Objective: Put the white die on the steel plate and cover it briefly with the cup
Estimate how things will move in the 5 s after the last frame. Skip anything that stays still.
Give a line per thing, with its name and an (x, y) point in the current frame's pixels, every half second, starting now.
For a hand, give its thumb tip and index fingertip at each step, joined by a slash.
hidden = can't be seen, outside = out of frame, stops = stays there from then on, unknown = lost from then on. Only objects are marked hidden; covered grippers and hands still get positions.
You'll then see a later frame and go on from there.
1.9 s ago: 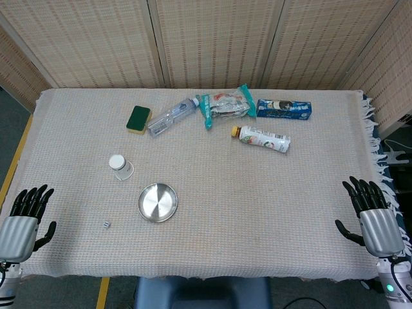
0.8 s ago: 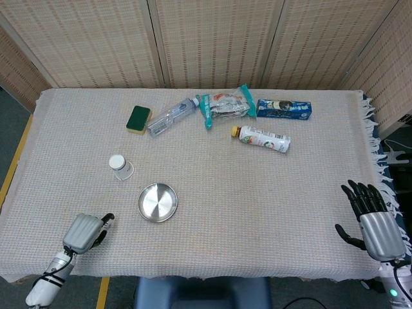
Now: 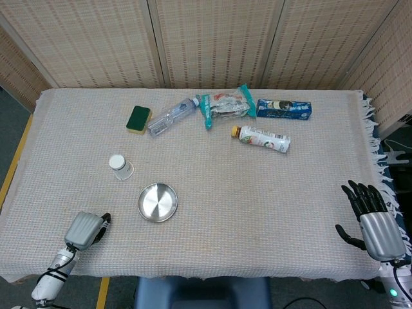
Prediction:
white die: (105, 225) (106, 223) (126, 209) (157, 205) (162, 201) (162, 201) (162, 201) (162, 201) (162, 201) (162, 201) hidden
white paper cup: (120, 167) (120, 167) (120, 167) (120, 167) (120, 167) (120, 167) (120, 167) (120, 167) (123, 169) (134, 179) (147, 193)
left robot hand: (104, 228)/(109, 221) (106, 227)/(110, 220) (124, 213)/(129, 205) (153, 209)/(160, 200) (146, 203)/(155, 182) (119, 178)/(124, 148) (124, 175)/(131, 146) (122, 175)/(129, 151) (124, 176)/(130, 158) (132, 186)/(139, 170) (145, 199)/(153, 184)

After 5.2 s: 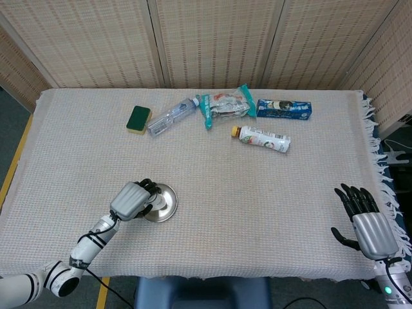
white paper cup: (153, 199) (156, 200) (151, 197) (146, 196) (145, 196) (141, 192) (140, 193) (138, 194) (133, 191) (118, 195) (101, 199)
round steel plate: (158, 202) (158, 202) (154, 201) (150, 199) (148, 198) (145, 196) (144, 198) stops
left robot hand: (151, 206)/(160, 191) (155, 207)/(165, 192) (150, 203)/(159, 188) (146, 203)/(155, 189) (146, 205)/(155, 191) (143, 201)/(151, 187) (143, 201)/(151, 188) (142, 203)/(149, 190) (132, 198)/(139, 184) (116, 201)/(123, 187) (103, 205)/(110, 184)

